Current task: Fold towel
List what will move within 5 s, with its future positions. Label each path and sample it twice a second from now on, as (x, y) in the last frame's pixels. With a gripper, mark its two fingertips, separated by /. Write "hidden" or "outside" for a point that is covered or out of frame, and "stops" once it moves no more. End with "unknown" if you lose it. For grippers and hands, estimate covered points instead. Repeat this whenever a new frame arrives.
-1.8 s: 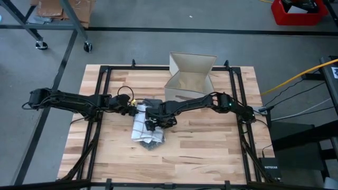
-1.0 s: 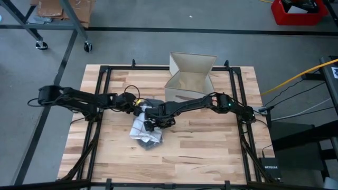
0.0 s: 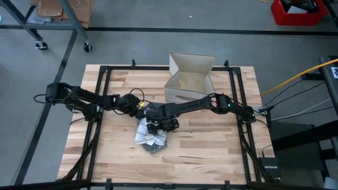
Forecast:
white checkered towel: (152, 126) (151, 128) (151, 128) (151, 127) (149, 122) (150, 114) (154, 104) (162, 92) (170, 82) (177, 70) (184, 74)
dark gray towel: (155, 128) (155, 129) (155, 129) (153, 127) (154, 120) (156, 111) (160, 100) (168, 89) (178, 79) (183, 64) (188, 69)
robot's left gripper: (143, 117)/(146, 118) (143, 121)/(145, 122) (144, 122)/(144, 123) (146, 120)/(146, 120) (148, 113)/(148, 113) (148, 106)/(148, 106) (153, 96)/(153, 96) (161, 86)/(161, 86) (173, 76)/(173, 76) (176, 61)/(176, 61) (183, 65)/(183, 65)
robot's right gripper: (156, 134)/(167, 132) (155, 134)/(165, 131) (155, 132)/(157, 131) (154, 128)/(156, 127) (151, 123)/(153, 122) (152, 115)/(155, 114) (158, 104)/(161, 103) (163, 95)/(165, 94) (174, 83)/(177, 83) (180, 69)/(183, 68) (188, 72)/(191, 72)

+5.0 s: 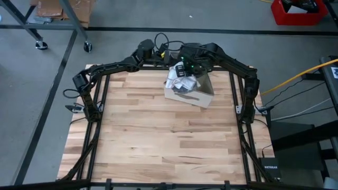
white checkered towel: (184, 74) (191, 80) (190, 82) (189, 83) (187, 83) (185, 85) (184, 86) stops
dark gray towel: (188, 69) (192, 76) (192, 78) (191, 79) (188, 79) (185, 81) (184, 82) stops
beige fabric bin: (191, 79) (192, 80) (192, 80) (190, 79) (186, 78) (184, 80) (182, 81) stops
robot's left gripper: (183, 65)/(183, 65) (184, 74)/(184, 74) (182, 72)/(182, 72) (181, 66)/(183, 65) (177, 59)/(178, 58) (172, 74)/(172, 74) (151, 72)/(152, 72) (150, 63)/(150, 63) (141, 65)/(141, 65) (136, 68)/(136, 68) (137, 69)/(137, 69)
robot's right gripper: (188, 72)/(191, 72) (195, 82)/(197, 81) (194, 81)/(197, 80) (193, 81)/(199, 79) (194, 83)/(201, 80) (196, 90)/(203, 86) (196, 96)/(202, 92) (186, 85)/(193, 81) (178, 72)/(185, 69) (179, 73)/(181, 70) (178, 85)/(178, 85)

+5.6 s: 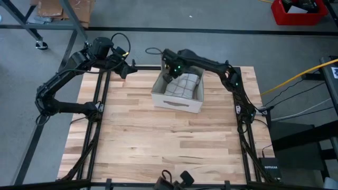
robot's left gripper: (136, 70)/(136, 70) (134, 68)/(134, 68) (115, 69)/(115, 69) (97, 88)/(97, 88) (94, 91)/(94, 91) (109, 100)/(109, 100) (119, 96)/(119, 97) (125, 102)/(125, 102) (126, 109)/(126, 109) (126, 110)/(126, 110) (128, 111)/(128, 112)
robot's right gripper: (174, 77)/(174, 77) (179, 66)/(179, 66) (192, 59)/(192, 59) (202, 73)/(202, 72) (203, 87)/(203, 86) (213, 82)/(213, 82) (195, 94)/(195, 93) (180, 105)/(180, 104) (168, 118)/(168, 117) (188, 121)/(188, 120) (206, 108)/(205, 108)

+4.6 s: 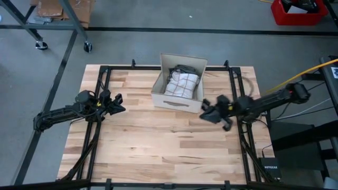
robot's left gripper: (126, 110)/(126, 110) (129, 112)/(129, 112) (130, 105)/(130, 105) stops
robot's right gripper: (197, 118)/(196, 118) (205, 110)/(205, 109) (204, 120)/(204, 119) (203, 121)/(203, 120) (203, 121)/(203, 121) (202, 119)/(202, 118) (202, 119)/(202, 118) (205, 115)/(205, 114) (208, 109)/(208, 109) stops

